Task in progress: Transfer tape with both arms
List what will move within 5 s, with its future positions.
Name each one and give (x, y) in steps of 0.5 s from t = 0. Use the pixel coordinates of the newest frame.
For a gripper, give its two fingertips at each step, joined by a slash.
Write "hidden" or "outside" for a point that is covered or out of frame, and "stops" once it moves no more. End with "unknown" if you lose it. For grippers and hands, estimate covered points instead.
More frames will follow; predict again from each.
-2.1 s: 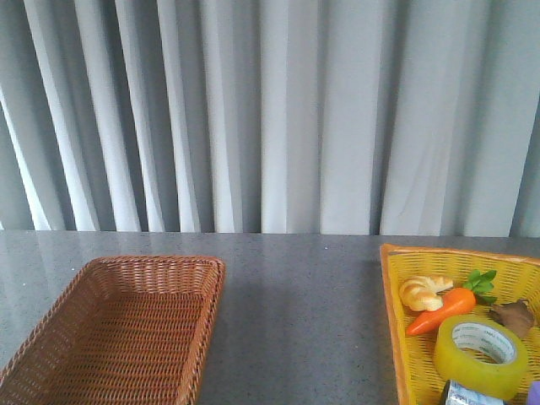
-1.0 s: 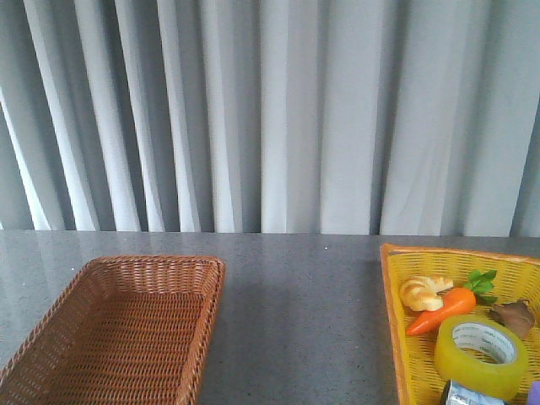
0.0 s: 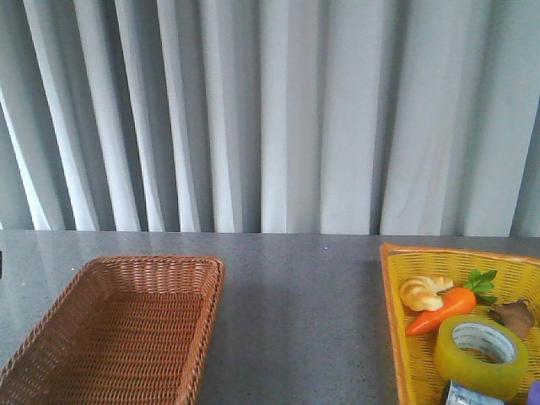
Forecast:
yellow tape roll: (481, 357) (481, 357) (481, 357) (481, 357) (483, 357) (485, 356) (488, 327) (429, 338) (370, 349) (310, 361) (310, 361)
robot's left gripper: outside outside outside/(38, 241) outside/(44, 265) outside/(45, 262) outside/(45, 260) outside/(45, 258) outside/(45, 258) outside/(44, 265) stops
robot's right gripper: outside outside outside (507, 273)/outside (492, 332)/(534, 333) (506, 364)/outside (511, 334)/(527, 334) (371, 268)/(383, 264) (319, 342)/(330, 336) (322, 354)/(334, 346) (325, 281)/(352, 267)

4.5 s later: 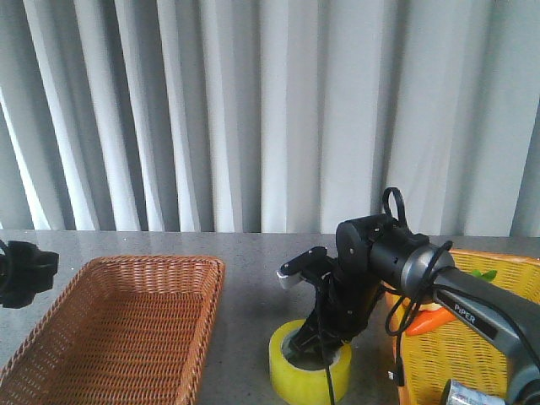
yellow tape roll: (310, 361) (310, 361) (310, 361) (310, 361) (310, 361) (309, 362) (281, 270) (192, 270) (130, 310) (139, 341) (140, 339)
robot's left gripper: outside/(44, 266) outside/(47, 267) (89, 221)/(134, 232) (248, 259)/(283, 275) (276, 332)/(308, 351) (284, 345)/(296, 350) (267, 247)/(280, 251) (120, 200)/(135, 203) (104, 298)/(117, 301) (111, 328)/(124, 330) (108, 333)/(130, 335)
robot's right gripper: (322, 353)/(334, 345) (326, 278)/(353, 265) (485, 181)/(486, 180) (519, 158)/(519, 158) stops

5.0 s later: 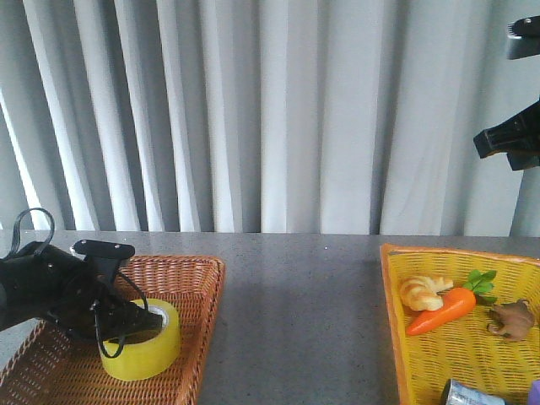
robot's left gripper: (108, 333)/(130, 335) (101, 244)/(129, 245) (16, 94)/(16, 94) (2, 92)/(2, 92) outside outside outside outside outside stops

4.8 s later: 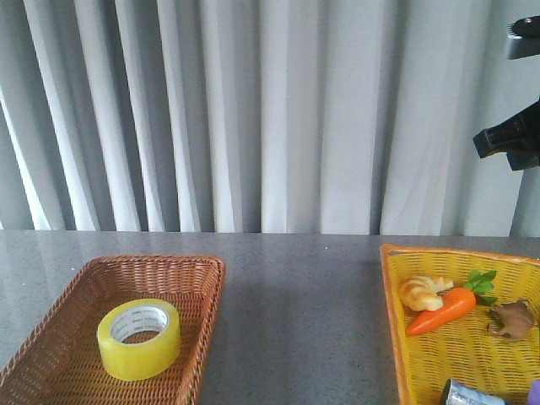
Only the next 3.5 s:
robot's right gripper: (519, 159)/(519, 159) (520, 186)/(520, 186) outside outside outside outside outside outside

